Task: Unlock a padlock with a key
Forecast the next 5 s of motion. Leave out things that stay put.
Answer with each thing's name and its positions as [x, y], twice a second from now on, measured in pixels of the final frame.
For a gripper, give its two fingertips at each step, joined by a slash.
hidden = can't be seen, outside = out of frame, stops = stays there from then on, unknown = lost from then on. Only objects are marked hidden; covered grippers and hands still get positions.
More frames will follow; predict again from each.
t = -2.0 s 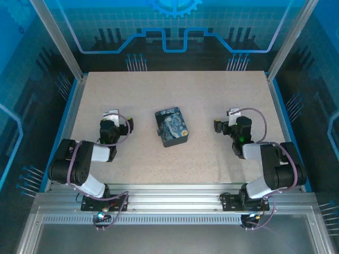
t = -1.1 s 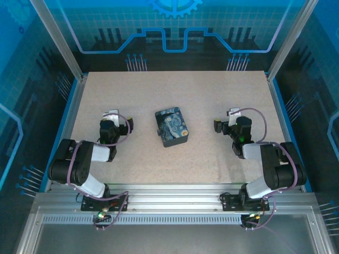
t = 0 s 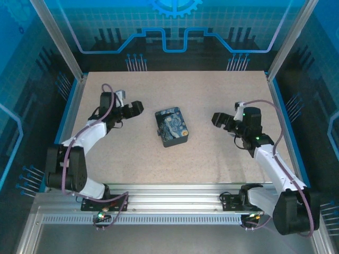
starry night tin box: [172, 127] [172, 127] [173, 130] [174, 132] [173, 129] [177, 123] [178, 121] stops
small blue padlock: [159, 133] [159, 133] [161, 137] [164, 143] [172, 143] [178, 137] stops
robot's left gripper: [125, 109]/[140, 105] [156, 102]/[169, 101] [161, 112]/[172, 112] [156, 123]/[167, 122] [155, 130]/[165, 129] [160, 126]/[170, 124] [161, 122]/[172, 119] [159, 118]/[171, 115] [158, 122]/[170, 121] [174, 140]/[186, 141] [174, 141]/[187, 141]
robot's right gripper: [216, 114]/[229, 119] [192, 142]/[205, 146] [183, 145]/[194, 149] [185, 131]/[193, 137] [185, 119]/[191, 123] [186, 112]/[193, 115] [187, 109]/[195, 113] [191, 111]/[200, 116] [224, 118]/[232, 124] [234, 132]/[239, 136] [234, 135]/[237, 137]

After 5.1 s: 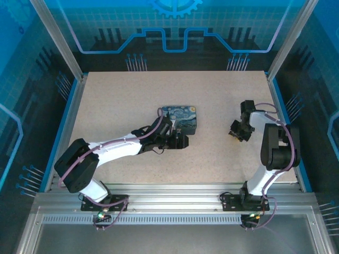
small metal keys: [233, 135] [233, 135] [233, 133] [227, 124] [209, 113] [193, 111] [190, 112] [189, 112] [188, 112] [188, 112] [191, 114]
robot's left gripper: [175, 140]/[187, 141] [175, 140]/[188, 140] [175, 141]/[187, 141] [174, 139]/[186, 138] [175, 119]/[185, 117] [183, 112]/[189, 111] [185, 111]/[188, 111] [182, 109]/[186, 108] [184, 108]/[184, 107] [179, 108]/[179, 108] [180, 113]/[180, 113]
robot's right gripper: [234, 135]/[237, 137] [233, 134]/[237, 138] [236, 132]/[236, 133] [234, 123]/[234, 123] [209, 112]/[209, 112] [193, 112]/[193, 112] [191, 112]/[191, 112] [189, 111]/[190, 111] [188, 111]/[189, 111] [194, 112]/[198, 114] [195, 109]/[199, 112]

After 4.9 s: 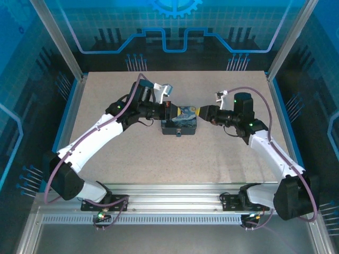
small metal keys: [193, 113] [185, 117] [184, 119] stops
robot's left gripper: [179, 110]/[179, 110] [182, 116]/[182, 116] [184, 116]/[184, 116] [183, 116]/[183, 116] [180, 111]/[182, 112] [181, 112]/[183, 112] [182, 112]/[183, 113] [182, 114]/[182, 114] stops
robot's right gripper: [197, 110]/[200, 112] [188, 113]/[190, 113] [186, 117]/[186, 117] [186, 117]/[186, 117] [187, 117]/[187, 117] [187, 115]/[187, 115] [187, 114]/[187, 113] [189, 115]/[190, 115] [188, 115]/[190, 114] [187, 116]/[188, 116] [187, 118]/[187, 118]

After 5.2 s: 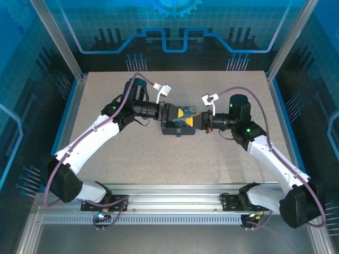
small metal keys: [184, 121] [185, 120] [185, 120] [186, 120] [187, 118] [185, 114] [183, 112] [183, 112] [183, 112] [184, 111] [188, 111]
robot's left gripper: [179, 112]/[183, 112] [175, 112]/[180, 112] [183, 115]/[185, 115] [184, 114]/[184, 114] [184, 111]/[184, 111] [183, 108]/[183, 108] [182, 105]/[182, 105] stops
robot's right gripper: [187, 118]/[187, 118] [189, 116]/[189, 116] [188, 117]/[188, 117] [188, 117]/[188, 117] [189, 111]/[191, 111] [186, 108]/[188, 109] stops

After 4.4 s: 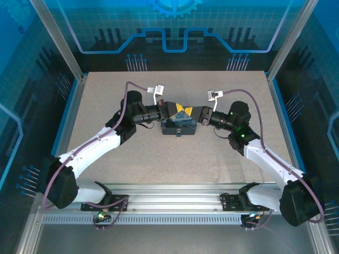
small metal keys: [184, 111] [188, 111] [191, 111] [200, 110] hidden hidden hidden hidden hidden hidden hidden
robot's left gripper: [182, 105]/[182, 105] [181, 105]/[181, 105] [172, 108]/[177, 105] [155, 117]/[169, 112] [154, 115]/[169, 110] [161, 110]/[174, 105] [159, 109]/[173, 104] [153, 121]/[168, 117] [166, 137]/[180, 138] [171, 132]/[185, 134] [174, 132]/[188, 136]
robot's right gripper: [187, 107]/[188, 108] [187, 108]/[187, 109] [189, 110]/[189, 110] [203, 106]/[204, 106] [214, 110]/[214, 110] [204, 115]/[204, 115] [202, 120]/[202, 120] [206, 116]/[206, 116] [205, 112]/[205, 112] [202, 103]/[202, 103] [200, 105]/[200, 105]

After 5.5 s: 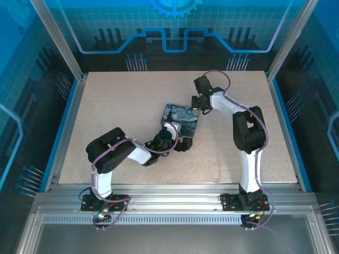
robot's left gripper: [177, 131]/[191, 136] [178, 131]/[189, 134] [181, 133]/[188, 135] [182, 133]/[192, 136] [183, 133]/[190, 135] [185, 134]/[193, 136] [184, 133]/[191, 135] [184, 133]/[191, 135] [185, 133]/[192, 135] [184, 133]/[190, 134] [182, 133]/[186, 134]
robot's right gripper: [199, 105]/[199, 105] [198, 105]/[198, 105] [198, 105]/[198, 105] [198, 104]/[198, 105] [196, 104]/[197, 104] [196, 104]/[197, 104] [197, 104]/[197, 104] [211, 103]/[211, 103] [204, 111]/[204, 111] stops

